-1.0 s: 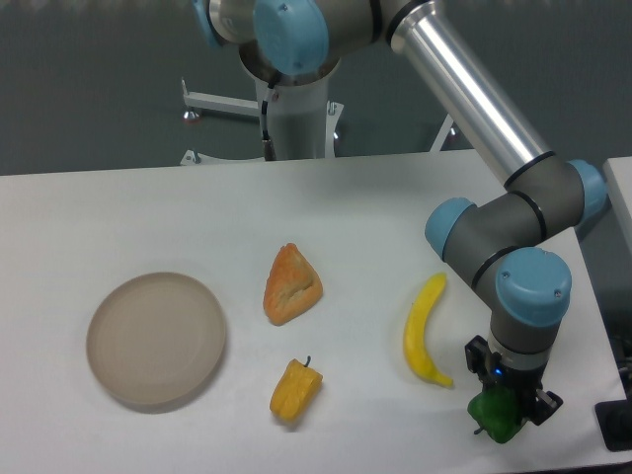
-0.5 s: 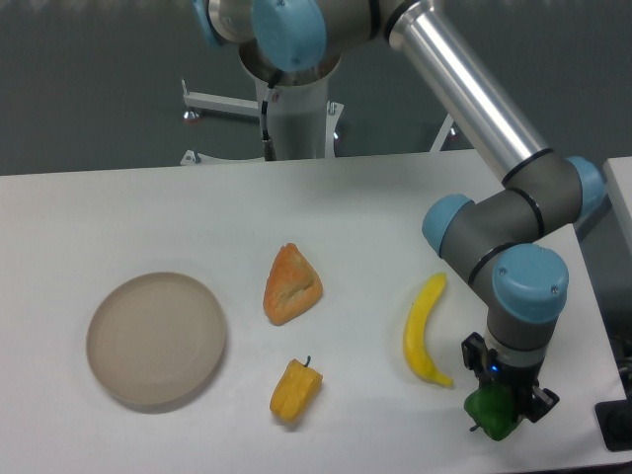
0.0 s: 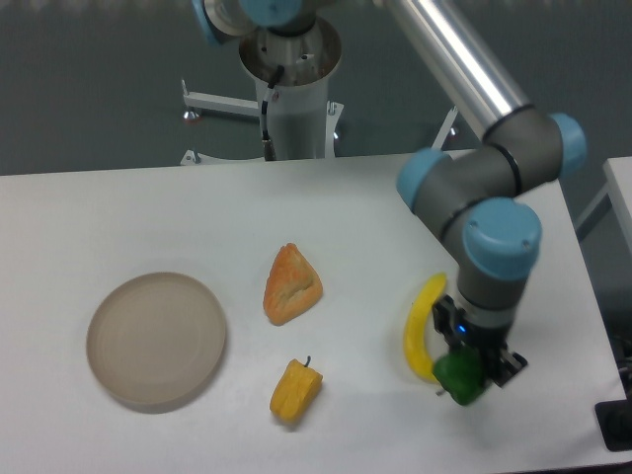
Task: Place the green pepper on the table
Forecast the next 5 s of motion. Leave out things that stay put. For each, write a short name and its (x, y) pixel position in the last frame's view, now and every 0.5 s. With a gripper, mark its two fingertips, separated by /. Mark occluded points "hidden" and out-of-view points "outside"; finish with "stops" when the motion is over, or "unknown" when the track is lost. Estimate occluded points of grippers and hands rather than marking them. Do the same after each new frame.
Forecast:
green pepper: (461, 375) (414, 308) (404, 259) (394, 245) (383, 230) (377, 231) stops
gripper: (480, 381)/(464, 366) (423, 308)/(409, 294) (419, 250)/(407, 236) (404, 234)/(393, 221) (394, 233)/(383, 221) (387, 235)/(375, 222) (383, 235)/(372, 222) (382, 237)/(370, 223) (383, 236)/(370, 222) (384, 237)/(370, 221) (393, 243)/(369, 215)

